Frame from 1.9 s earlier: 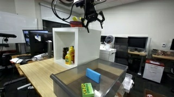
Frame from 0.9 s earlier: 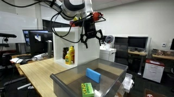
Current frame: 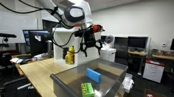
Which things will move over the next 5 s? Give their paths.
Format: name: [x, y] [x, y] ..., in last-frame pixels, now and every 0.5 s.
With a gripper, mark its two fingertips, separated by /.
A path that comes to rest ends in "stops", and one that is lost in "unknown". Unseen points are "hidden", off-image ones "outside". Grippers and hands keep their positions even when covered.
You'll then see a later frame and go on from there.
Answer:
gripper: [99, 55]/[87, 57] [99, 59]/[87, 61] [100, 61]/[88, 64] [99, 62]/[88, 66] [96, 64]/[86, 67] [99, 65]/[90, 68] [99, 69]/[89, 72] [99, 71]/[89, 74] [98, 75]/[89, 77] [95, 77]/[90, 78] [95, 76]/[92, 77]

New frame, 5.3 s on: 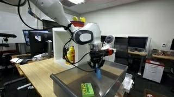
blue rectangular block: [98, 71] [100, 63] [99, 57] [99, 47] [100, 38] [100, 28] [97, 20] [94, 16] [91, 12] [87, 10] [83, 11]
gripper: [98, 72]/[96, 72] [102, 64]/[99, 65] [101, 57]/[98, 58] [99, 47]/[96, 47] [101, 40]/[98, 41] [102, 29]/[100, 30] [99, 21]/[97, 22] [95, 15]/[93, 17] [92, 13]/[90, 14] [89, 11]/[87, 12] [84, 11]/[83, 12]

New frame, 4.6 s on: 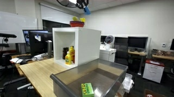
blue rectangular block: [86, 10] [82, 11] [78, 12] [76, 14] [75, 16] [76, 16] [76, 16] [77, 16] [78, 16] [79, 17] [79, 19]
gripper: [88, 11]/[86, 12] [83, 12]/[81, 13] [79, 13]/[78, 14] [77, 14]/[75, 15] [77, 16]/[75, 18] [77, 16]/[75, 18] [77, 15]/[76, 16] [78, 15]/[76, 16] [80, 17]/[78, 18] [80, 17]/[79, 18] [80, 19]/[79, 20]

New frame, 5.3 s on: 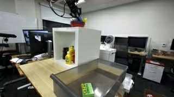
blue rectangular block: [79, 19] [79, 20] [79, 20] [78, 20] [78, 20] [78, 20] [77, 20] [77, 21] stops
gripper: [81, 19]/[79, 20] [80, 20]/[79, 21] [80, 20]/[79, 21] [81, 20]/[78, 21] [82, 19]/[77, 21] [81, 19]/[77, 21] [79, 17]/[76, 19] [78, 15]/[75, 17] [78, 14]/[75, 16] [80, 12]/[77, 14] [85, 4]/[82, 7]

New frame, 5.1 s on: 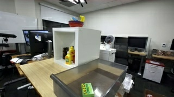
gripper: [87, 4]/[83, 7] [95, 5]/[90, 9] [100, 11]/[93, 15] [102, 16]/[93, 21] [103, 24]/[92, 28] [102, 34]/[90, 38] [100, 42]/[89, 45] [99, 48]/[88, 51] [97, 54]/[85, 56] [95, 58]/[83, 60] [92, 63]/[80, 64]

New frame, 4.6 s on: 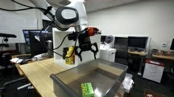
gripper: [95, 59]/[82, 61] [92, 64]/[79, 65] [93, 69]/[80, 69] [93, 70]/[79, 71] [93, 72]/[79, 73] [93, 75]/[79, 77] [91, 80]/[77, 82] [90, 82]/[77, 84] [90, 82]/[77, 85] [92, 82]/[79, 85] [93, 84]/[81, 86]

